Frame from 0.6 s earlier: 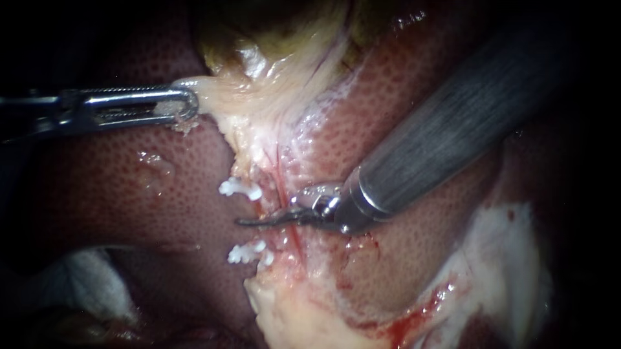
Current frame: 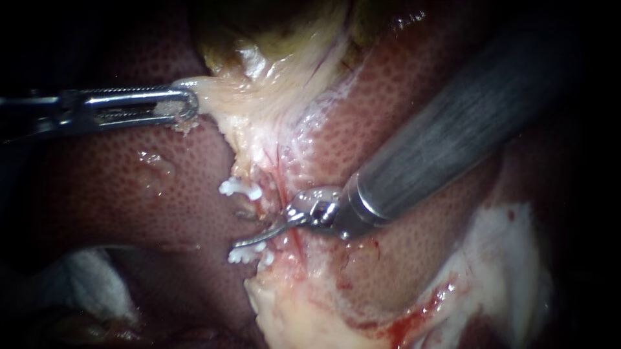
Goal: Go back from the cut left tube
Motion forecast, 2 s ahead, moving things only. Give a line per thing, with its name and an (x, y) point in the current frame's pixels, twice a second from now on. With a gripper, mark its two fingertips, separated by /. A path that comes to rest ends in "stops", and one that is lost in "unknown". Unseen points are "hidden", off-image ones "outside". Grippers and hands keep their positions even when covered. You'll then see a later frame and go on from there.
yellow-green gallbladder: (274, 64) (274, 64) (274, 64) (279, 65) (289, 67)
left gripper (forceps): (198, 98)/(197, 107) (198, 98)/(197, 106) (199, 96)/(198, 105) (210, 102)/(209, 111) (248, 117)/(247, 126)
right gripper (curved scissors): (238, 211)/(233, 245) (254, 211)/(251, 247) (325, 207)/(332, 249) (360, 180)/(368, 226) (366, 177)/(373, 224)

